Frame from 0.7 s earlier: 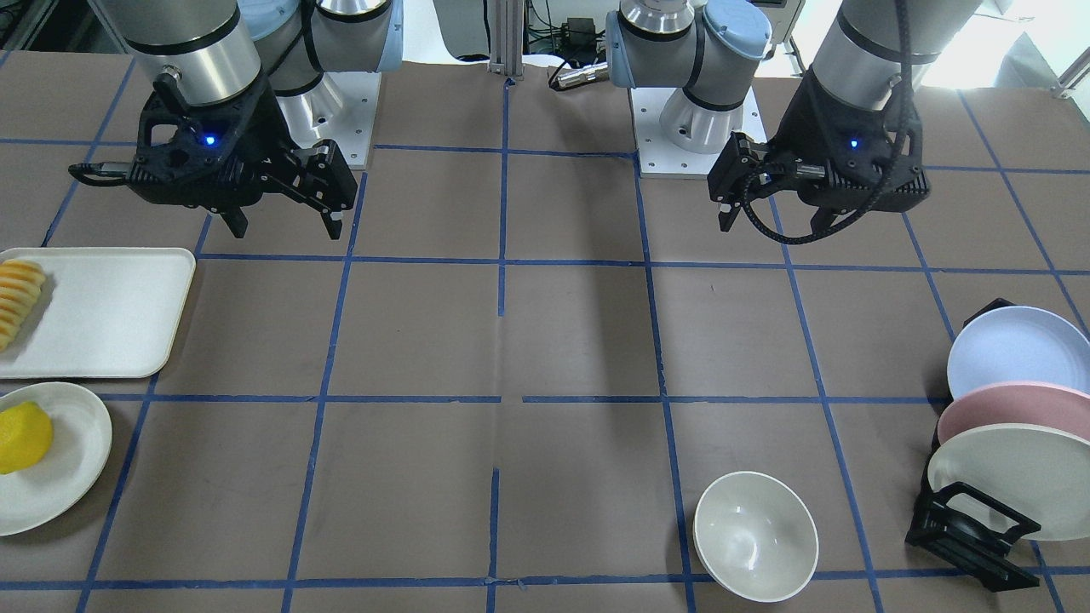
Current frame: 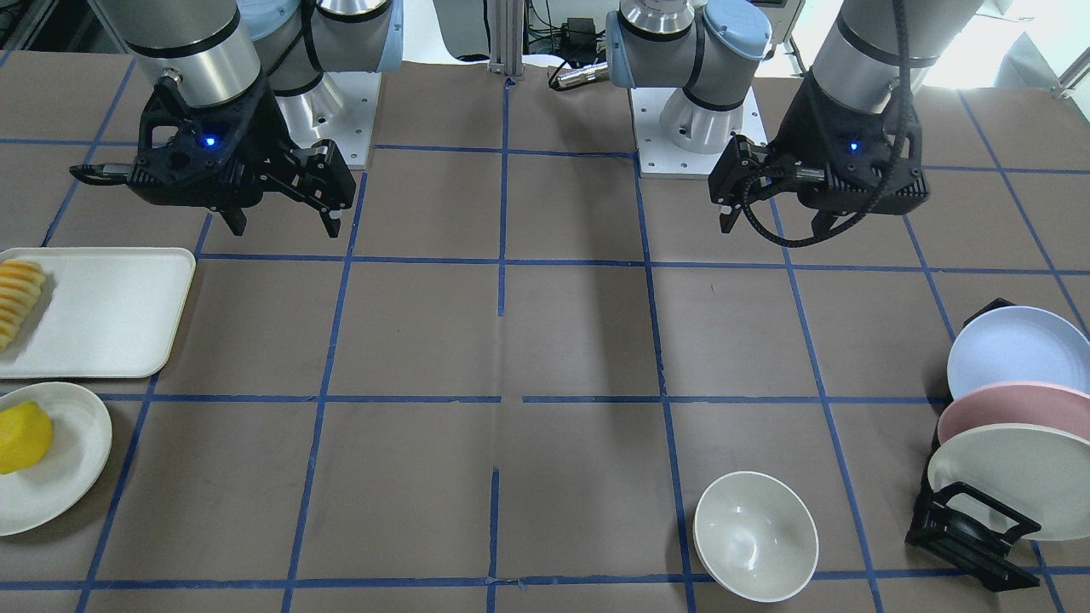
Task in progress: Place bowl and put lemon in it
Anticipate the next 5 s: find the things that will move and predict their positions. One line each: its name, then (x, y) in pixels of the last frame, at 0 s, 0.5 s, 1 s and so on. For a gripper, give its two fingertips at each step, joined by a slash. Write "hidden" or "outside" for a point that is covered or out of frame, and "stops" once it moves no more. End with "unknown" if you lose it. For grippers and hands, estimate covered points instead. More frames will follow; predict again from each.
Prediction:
white bowl: (754, 536) (754, 536) (754, 536) (750, 534) (741, 528) (685, 499) (569, 418) (525, 391) (517, 393) (510, 394) (508, 395)
yellow lemon: (20, 436) (20, 436) (20, 436) (20, 436) (20, 436) (15, 435) (5, 410) (97, 399) (235, 397) (373, 396) (465, 398)
robot's left gripper: (810, 234)/(726, 228) (832, 337)/(749, 334) (836, 509)/(762, 502) (829, 542)/(765, 537) (795, 539)/(776, 537) (743, 509)/(743, 509) (596, 417)/(596, 417) (556, 399)/(556, 399) (574, 398)/(552, 397) (721, 340)/(643, 331) (816, 271)/(730, 259)
robot's right gripper: (333, 233)/(247, 231) (244, 262)/(155, 256) (89, 330)/(0, 331) (45, 422)/outside (58, 435)/outside (49, 431)/outside (25, 409)/outside (66, 387)/(11, 389) (229, 385)/(176, 383) (384, 382)/(336, 377) (519, 384)/(475, 383)

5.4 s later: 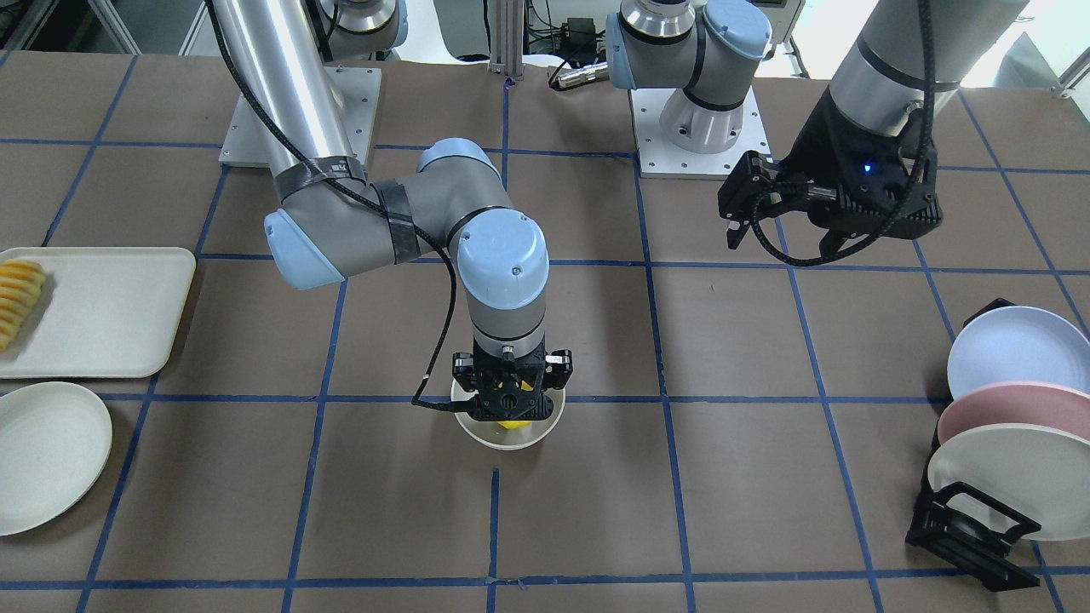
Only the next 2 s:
robot's right gripper: (537, 391)/(496, 392) (547, 377)/(482, 379) (458, 282)/(379, 283) (360, 199)/(275, 199) (350, 193)/(264, 193)

